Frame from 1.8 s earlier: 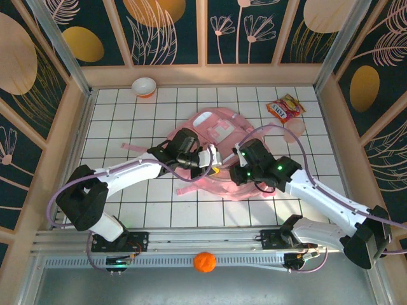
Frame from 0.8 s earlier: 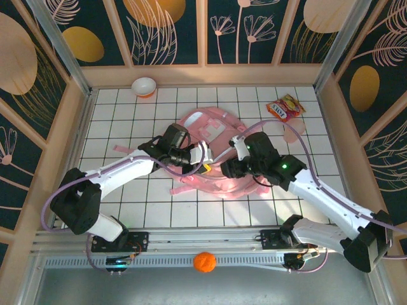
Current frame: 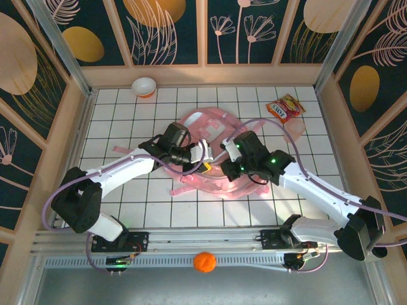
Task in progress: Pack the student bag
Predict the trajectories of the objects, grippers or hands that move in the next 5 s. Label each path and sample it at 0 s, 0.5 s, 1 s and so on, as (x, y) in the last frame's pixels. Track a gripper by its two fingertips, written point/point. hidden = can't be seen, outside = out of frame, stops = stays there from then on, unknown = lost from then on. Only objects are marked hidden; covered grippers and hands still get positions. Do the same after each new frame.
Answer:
pink backpack: (211, 152) (210, 151) (209, 151) (208, 150) (206, 149) (203, 148) stops
robot's left gripper: (209, 165)/(209, 165) (209, 161)/(209, 161) (206, 162)/(206, 162) (204, 162)/(205, 162) (204, 160)/(204, 160) (199, 160)/(199, 160) (200, 159)/(200, 159) (199, 160)/(199, 160) (199, 160)/(199, 160) (199, 158)/(200, 161) (210, 156)/(212, 173)
robot's right gripper: (223, 167)/(223, 167) (225, 163)/(225, 163) (220, 166)/(222, 165) (221, 169)/(223, 169) (228, 164)/(228, 164) (232, 167)/(239, 166) (219, 162)/(225, 156) (217, 161)/(218, 160) (218, 162)/(221, 159) (217, 155)/(224, 151) (215, 150)/(221, 147)

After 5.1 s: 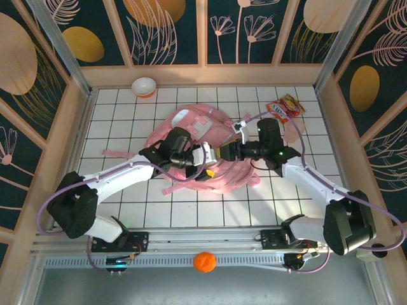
robot's left gripper: (211, 157)/(213, 173) (206, 164)/(206, 164) (202, 162)/(202, 162) (203, 162)/(203, 162) (204, 160)/(204, 160) (203, 161)/(203, 161) (200, 156)/(202, 163) (181, 161)/(190, 155) (191, 170)/(196, 159) (200, 171)/(202, 165) (188, 167)/(188, 167)
robot's right gripper: (216, 151)/(222, 148) (224, 156)/(231, 149) (218, 169)/(222, 159) (214, 168)/(218, 158) (212, 166)/(214, 160) (217, 163)/(217, 163) (221, 162)/(221, 162) (219, 166)/(219, 166) (218, 166)/(218, 166) (217, 167)/(217, 167) (227, 161)/(227, 161)

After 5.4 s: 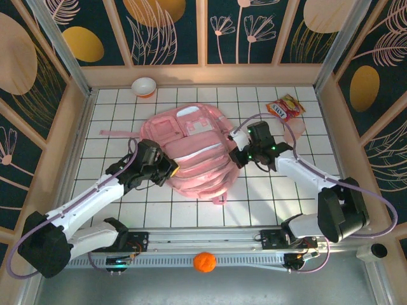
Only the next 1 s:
pink backpack: (192, 149) (195, 144) (198, 140)
robot's left gripper: (176, 168)/(176, 168) (173, 168)/(173, 168) (153, 146)/(169, 136)
robot's right gripper: (231, 154)/(231, 154) (227, 148)/(227, 148) (243, 133)/(255, 126)

